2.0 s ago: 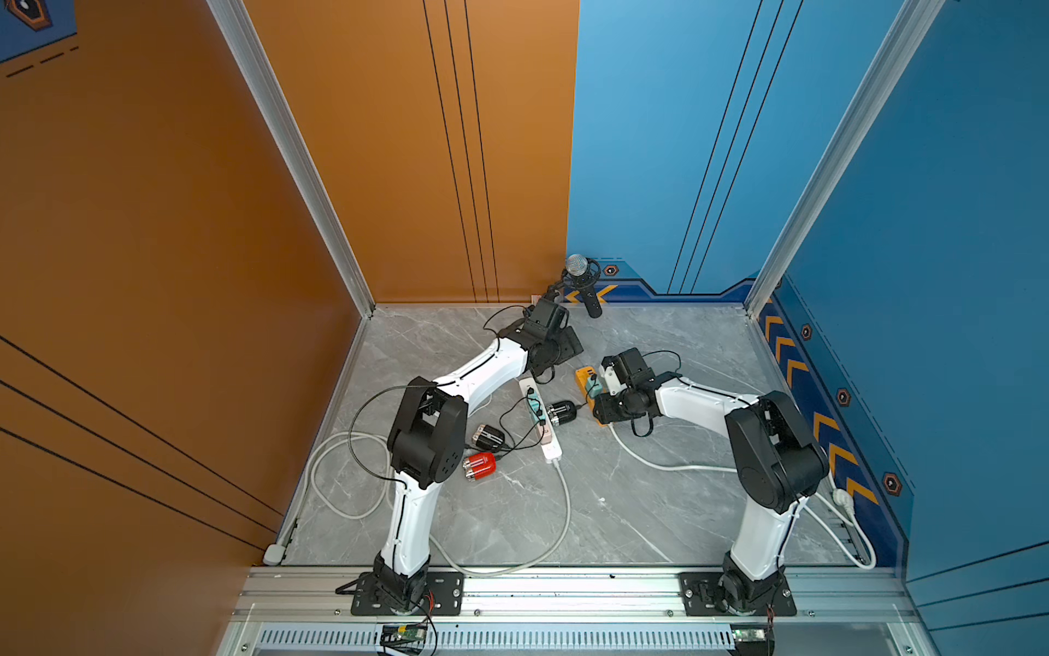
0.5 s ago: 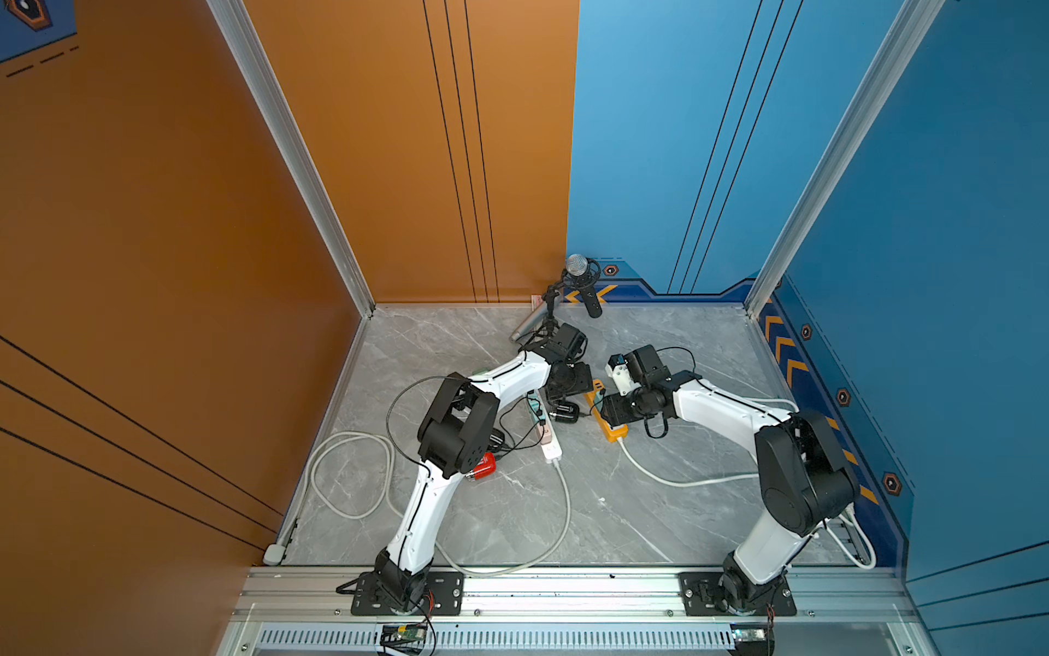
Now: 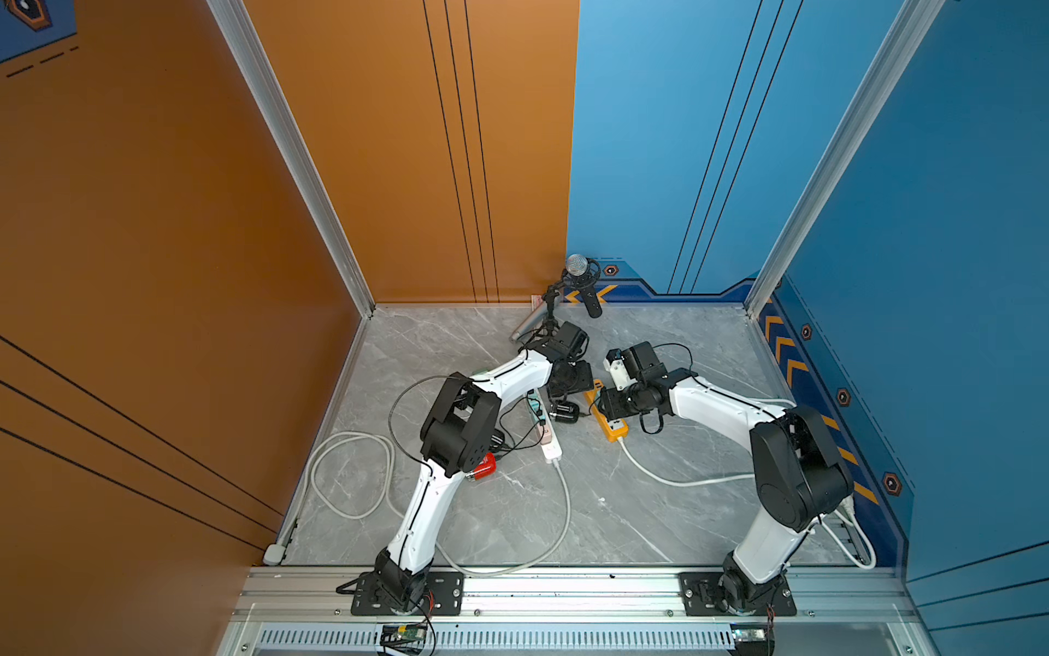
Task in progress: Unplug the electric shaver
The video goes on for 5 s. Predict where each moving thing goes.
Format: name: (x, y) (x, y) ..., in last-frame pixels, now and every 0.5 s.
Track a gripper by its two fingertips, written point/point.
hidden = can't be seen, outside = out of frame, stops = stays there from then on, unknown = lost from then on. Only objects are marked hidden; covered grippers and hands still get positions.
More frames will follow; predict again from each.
black electric shaver: (564, 410) (564, 410) (564, 410) (564, 410) (563, 409) (565, 410) (576, 422) (579, 426) (579, 426) (579, 426) hidden
robot's left gripper: (570, 390)/(592, 385) (570, 391)/(591, 386) (572, 391)/(590, 387) (573, 391)/(590, 388) (573, 391)/(589, 388) (571, 392)/(590, 388) (560, 388)/(590, 384) (556, 370)/(589, 366) (549, 376)/(582, 373) (544, 381)/(577, 375) (515, 361)/(548, 351)
robot's right gripper: (599, 408)/(618, 404) (598, 403)/(609, 401) (597, 403)/(607, 400) (599, 400)/(609, 397) (597, 395)/(608, 392) (601, 396)/(611, 392) (612, 434)/(622, 431) (619, 467)/(631, 466) (616, 476)/(643, 473) (607, 439)/(639, 429) (572, 433)/(600, 418)

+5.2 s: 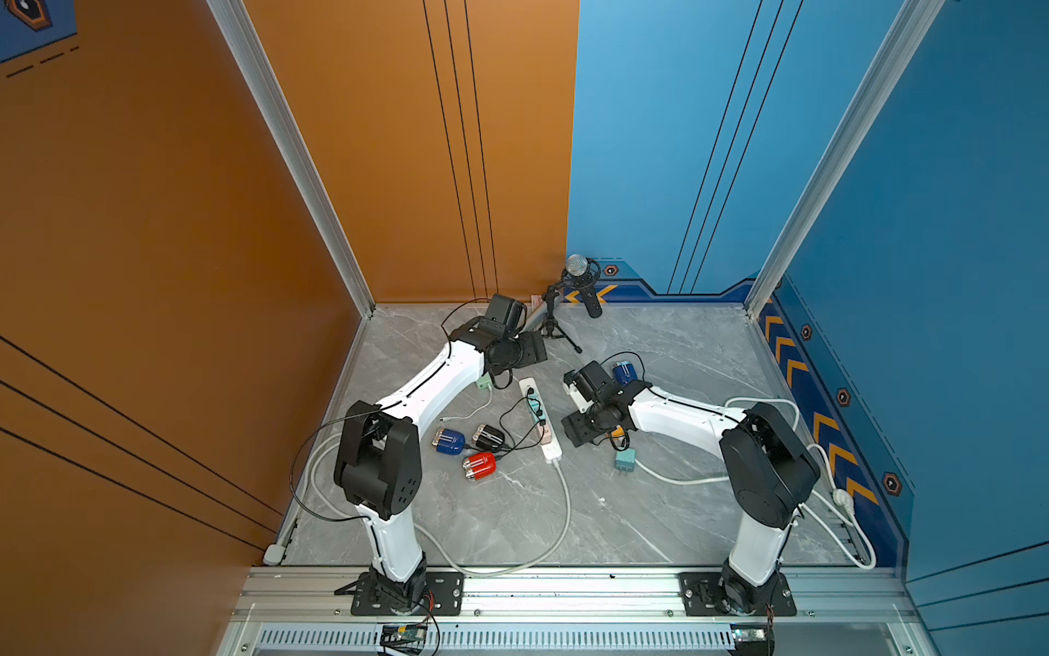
robot's left gripper: (511, 361)/(544, 351) (508, 364)/(541, 354) (509, 363)/(539, 354) (512, 371)/(540, 364) (553, 405)/(574, 402) (567, 422)/(586, 423) (585, 433)/(604, 439) (597, 435)/(614, 440) (606, 428)/(620, 432) (615, 425)/(625, 428) (622, 426)/(626, 427)
robot's right gripper: (568, 434)/(595, 419) (558, 439)/(583, 424) (560, 433)/(581, 421) (569, 410)/(591, 402) (585, 398)/(610, 397) (583, 397)/(608, 399) (595, 395)/(620, 400) (605, 388)/(629, 394) (606, 392)/(629, 401) stops

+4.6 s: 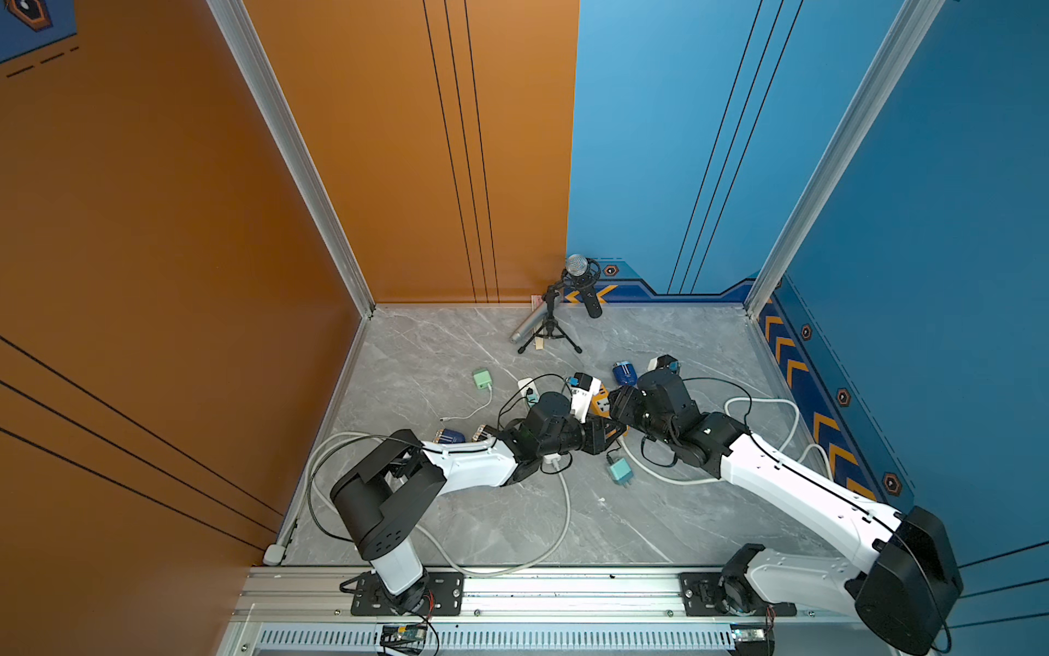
teal plug adapter: (620, 469) (620, 469) (620, 469) (618, 469) (615, 469) (615, 469) (615, 469) (615, 469) (603, 462) (589, 452) (575, 443)
robot's left gripper: (617, 425)/(626, 428) (623, 426)/(626, 427) (624, 429)/(627, 429) (620, 428)/(622, 429) (614, 428)/(616, 428) (611, 435)/(613, 435) (605, 438)/(613, 439) (594, 433)/(616, 436) (568, 409)/(600, 412) (579, 405)/(603, 407) (589, 408)/(601, 409)
robot's right gripper: (610, 396)/(631, 406) (612, 394)/(633, 405) (625, 380)/(645, 394) (644, 364)/(665, 375) (634, 362)/(656, 363) (639, 373)/(664, 371) (644, 372)/(680, 368) (635, 436)/(673, 425) (614, 469)/(647, 455) (595, 475)/(624, 460) (602, 471)/(631, 459)

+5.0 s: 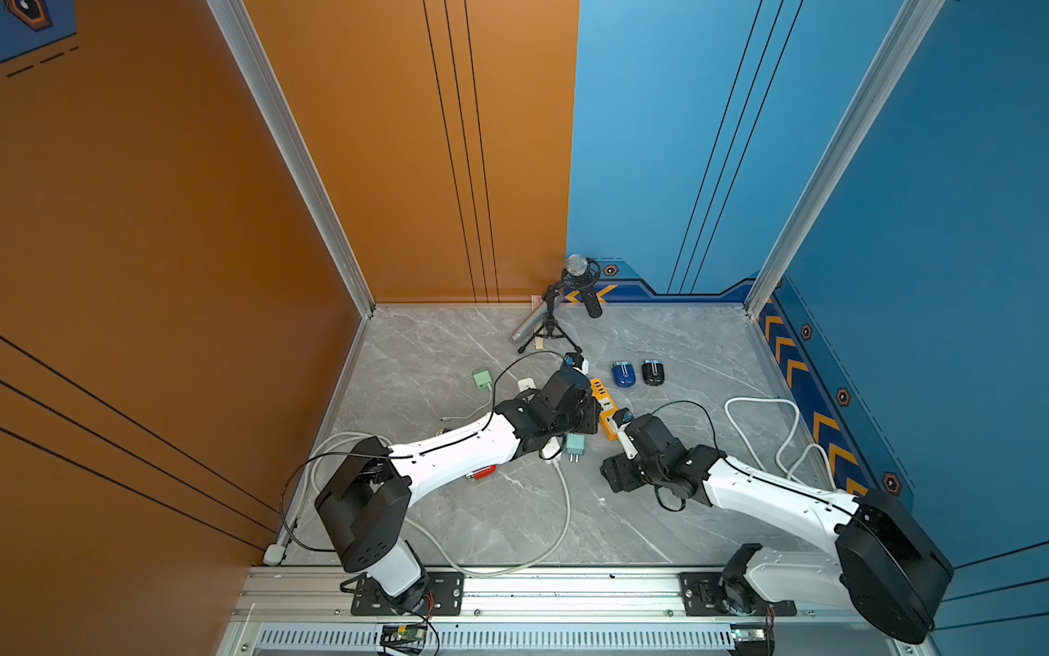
teal plug adapter: (575, 443) (575, 443) hidden hidden (575, 443) (585, 438) (579, 419) (519, 369) (474, 382) (470, 406) (472, 410)
robot's left gripper: (589, 408)/(601, 409) (589, 408)/(597, 408) (587, 409)/(591, 408) (585, 406)/(588, 406) (584, 398)/(586, 398) (591, 388)/(594, 388) (589, 359)/(592, 359) (513, 310)/(516, 309) (450, 318)/(453, 317) (452, 355)/(454, 354) (449, 359)/(452, 358)
robot's right gripper: (602, 471)/(631, 459) (583, 457)/(616, 451) (569, 443)/(604, 440) (566, 440)/(599, 440) (566, 445)/(601, 438) (593, 437)/(627, 430) (615, 428)/(648, 424) (624, 433)/(656, 431) (619, 440)/(652, 438) (612, 436)/(644, 434) (609, 434)/(640, 433)

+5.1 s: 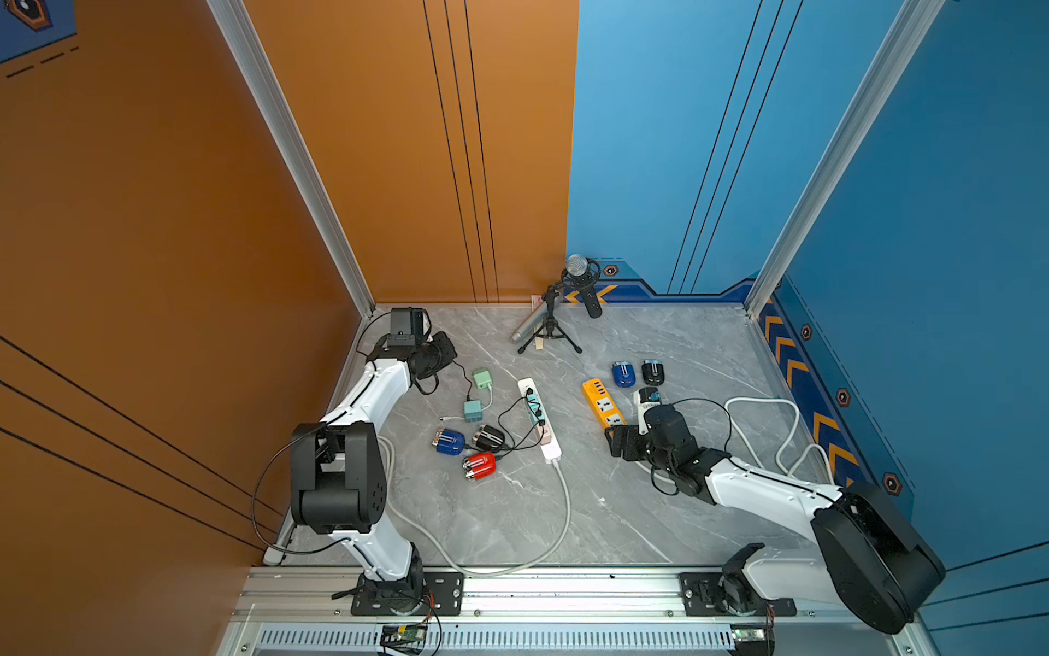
teal plug adapter: (472, 410) (463, 397) (461, 386) hidden hidden hidden hidden hidden hidden hidden hidden
red electric shaver: (479, 466) (479, 466) (479, 466) (479, 466) (479, 466) (479, 466) (480, 466) (486, 465) (499, 464) stops
robot's left gripper: (449, 353)/(451, 351) (447, 327)/(449, 325) (449, 323)/(459, 317) (437, 365)/(469, 350) (459, 360)/(494, 351) (485, 378)/(512, 365) (485, 380)/(511, 365) (488, 383)/(513, 368) (497, 392)/(523, 379) (502, 399)/(527, 386) (509, 398)/(531, 384)
robot's right gripper: (606, 432)/(637, 431) (593, 418)/(624, 417) (590, 415)/(620, 415) (586, 419)/(617, 417) (566, 443)/(596, 431) (542, 453)/(569, 438) (537, 435)/(560, 424) (541, 431)/(553, 425) (552, 430)/(563, 424) stops

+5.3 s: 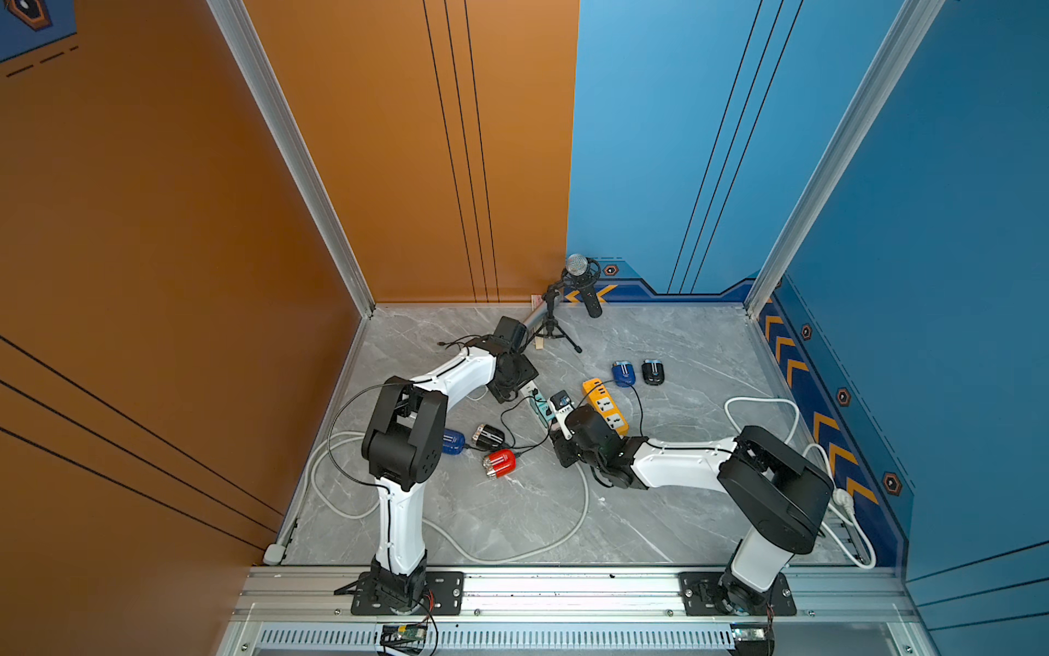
robot's left gripper: (511, 394)/(532, 377) (517, 393)/(538, 377) (519, 398)/(536, 385) (522, 396)/(535, 387) (526, 397)/(539, 388) (530, 398)/(542, 389) stops
robot's right gripper: (550, 435)/(561, 429) (550, 435)/(560, 428) (547, 434)/(558, 427) (543, 437)/(564, 423) (565, 431)/(588, 416) (559, 441)/(577, 426) (559, 436)/(570, 428) stops

